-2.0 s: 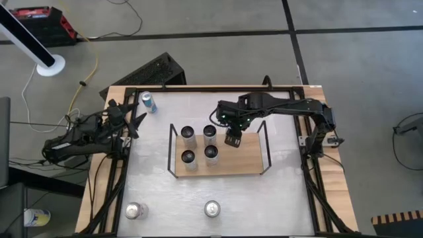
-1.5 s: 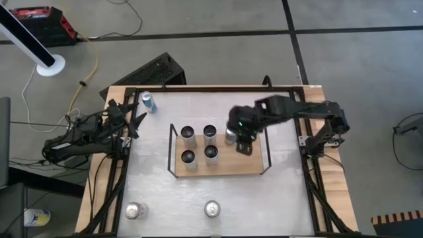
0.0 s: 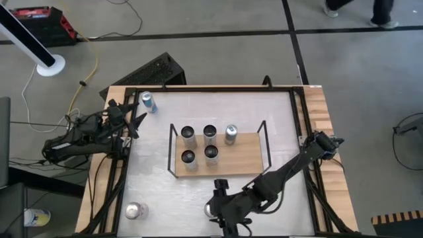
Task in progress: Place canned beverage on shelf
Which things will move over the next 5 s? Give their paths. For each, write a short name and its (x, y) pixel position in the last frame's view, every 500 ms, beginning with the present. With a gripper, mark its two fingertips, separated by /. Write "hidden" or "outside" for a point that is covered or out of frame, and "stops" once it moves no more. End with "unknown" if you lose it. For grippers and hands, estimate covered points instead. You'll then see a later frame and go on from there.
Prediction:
wide silver beverage can: (212, 208) (212, 208) (212, 208) (212, 208) (212, 208) (212, 208) (213, 207) (218, 201) (231, 178) (242, 158) (246, 146)
robot's right gripper: (210, 220)/(207, 204) (214, 221)/(211, 202) (212, 218)/(210, 199) (213, 218)/(211, 200) (212, 218)/(210, 201) (212, 218)/(210, 201) (212, 216)/(210, 202) (217, 209)/(216, 194) (230, 186)/(230, 172) (241, 160)/(242, 147) (246, 145)/(248, 133)

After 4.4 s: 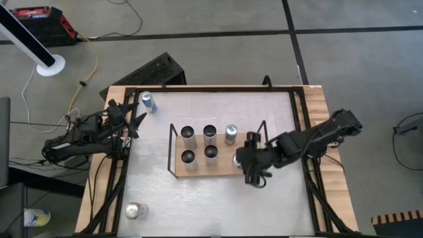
wide silver beverage can: (241, 160) (245, 148) (249, 137) stops
robot's right gripper: (238, 165)/(239, 152) (246, 147)/(248, 135) (247, 138)/(250, 127) (247, 138)/(250, 126) (247, 139)/(251, 126) (248, 137)/(252, 124) (245, 139)/(249, 125) (250, 155)/(251, 151) (252, 149)/(252, 149) (252, 144)/(252, 144) (253, 140)/(253, 140)

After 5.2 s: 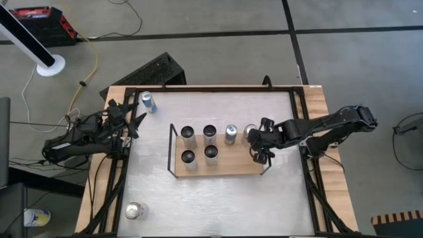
robot's left gripper: (139, 103)/(147, 113) (139, 103)/(147, 113) (139, 103)/(147, 113) (144, 109)/(148, 115) (153, 98)/(162, 105) (145, 87)/(155, 92) (143, 90)/(153, 95) (141, 90)/(151, 96) (142, 93)/(151, 99) stops
robot's right gripper: (252, 142)/(252, 142) (239, 159)/(239, 158) (237, 169)/(237, 168) (232, 173)/(231, 172) (227, 178)/(226, 177) (225, 179)/(225, 179) stops

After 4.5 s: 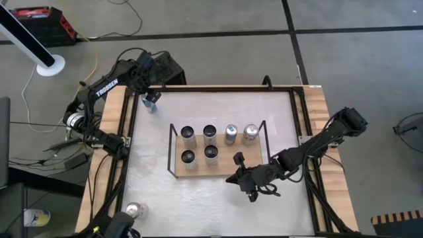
slim blue and silver can: (149, 102) (152, 107) (153, 110) (154, 110) (154, 110) (154, 110) hidden hidden (159, 85) (161, 83) (170, 114)
robot's left gripper: (144, 93)/(152, 98) (144, 94)/(151, 98) (150, 88)/(154, 91) (153, 103)/(155, 110) (156, 107)/(152, 116) (156, 107)/(151, 115) (157, 110)/(151, 118) (155, 111)/(150, 117) (159, 90)/(160, 99) (160, 76)/(161, 81) (170, 105)/(166, 113)
robot's right gripper: (226, 181)/(226, 181) (226, 181)/(226, 181) (226, 181)/(226, 181) (227, 181)/(226, 180) (226, 180)/(226, 179) (227, 181)/(227, 180) (226, 179)/(225, 178) (226, 178)/(225, 178) (222, 172)/(221, 172) (207, 151)/(207, 150) (199, 144)/(201, 130)

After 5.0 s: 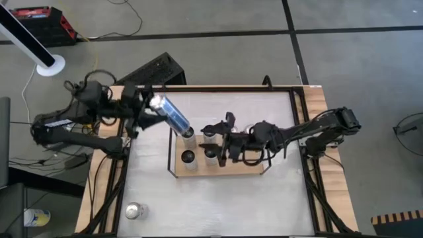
slim blue and silver can: (170, 114) (164, 113) (159, 114) (162, 120) (166, 121) (168, 120) (170, 121) (173, 122) (174, 122) (174, 122) (177, 119)
robot's left gripper: (170, 105)/(166, 113) (170, 102)/(171, 111) (156, 108)/(152, 113) (161, 115)/(156, 119) (164, 115)/(159, 120) (167, 115)/(162, 120) (168, 115)/(163, 120) (173, 116)/(168, 121) (173, 116)/(168, 121) (174, 116)/(170, 124) (177, 117)/(176, 128)
robot's right gripper: (199, 144)/(201, 130) (193, 139)/(198, 127) (187, 137)/(191, 126) (182, 140)/(184, 130) (181, 138)/(183, 128) (181, 135)/(184, 125) (182, 136)/(184, 126) (182, 133)/(184, 123) (182, 132)/(185, 124) (183, 130)/(186, 122) (184, 129)/(187, 119)

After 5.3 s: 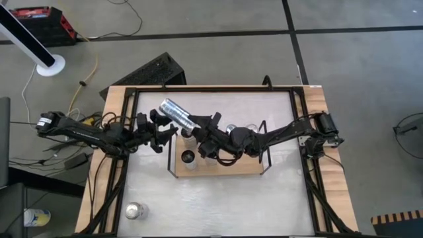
slim blue and silver can: (180, 116) (200, 101) (230, 111) (244, 141) (239, 146) (235, 152) (232, 155) stops
robot's left gripper: (176, 116)/(178, 128) (165, 112)/(168, 122) (160, 110)/(164, 120) (160, 109)/(163, 118) (160, 109)/(164, 119) (161, 111)/(165, 120) stops
robot's right gripper: (186, 124)/(189, 115) (201, 110)/(206, 100) (235, 121)/(239, 106) (254, 159)/(253, 145) (243, 162)/(242, 148) (236, 160)/(235, 147) (234, 161)/(234, 149) stops

